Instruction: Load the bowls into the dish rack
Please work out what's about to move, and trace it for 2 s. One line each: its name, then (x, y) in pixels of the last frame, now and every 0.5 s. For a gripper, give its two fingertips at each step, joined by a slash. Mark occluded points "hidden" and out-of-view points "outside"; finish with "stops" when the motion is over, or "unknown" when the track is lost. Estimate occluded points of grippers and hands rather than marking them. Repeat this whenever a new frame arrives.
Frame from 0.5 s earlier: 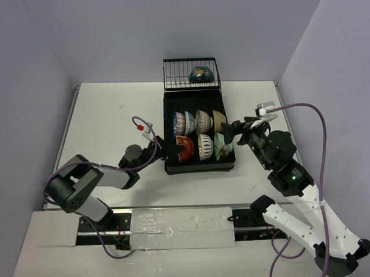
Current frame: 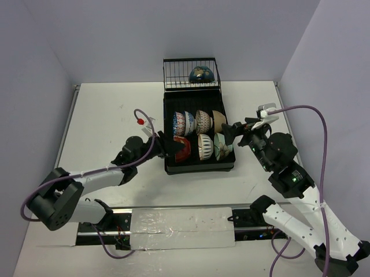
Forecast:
robot's left gripper: (180, 146)/(185, 145) (162, 127)/(177, 127) (105, 117)/(127, 110) (98, 132)/(120, 124) (93, 131)/(114, 122)
robot's right gripper: (224, 124)/(245, 118) (238, 121)/(261, 118) (266, 127)/(290, 132) (264, 130)/(287, 134) (261, 129)/(284, 133)

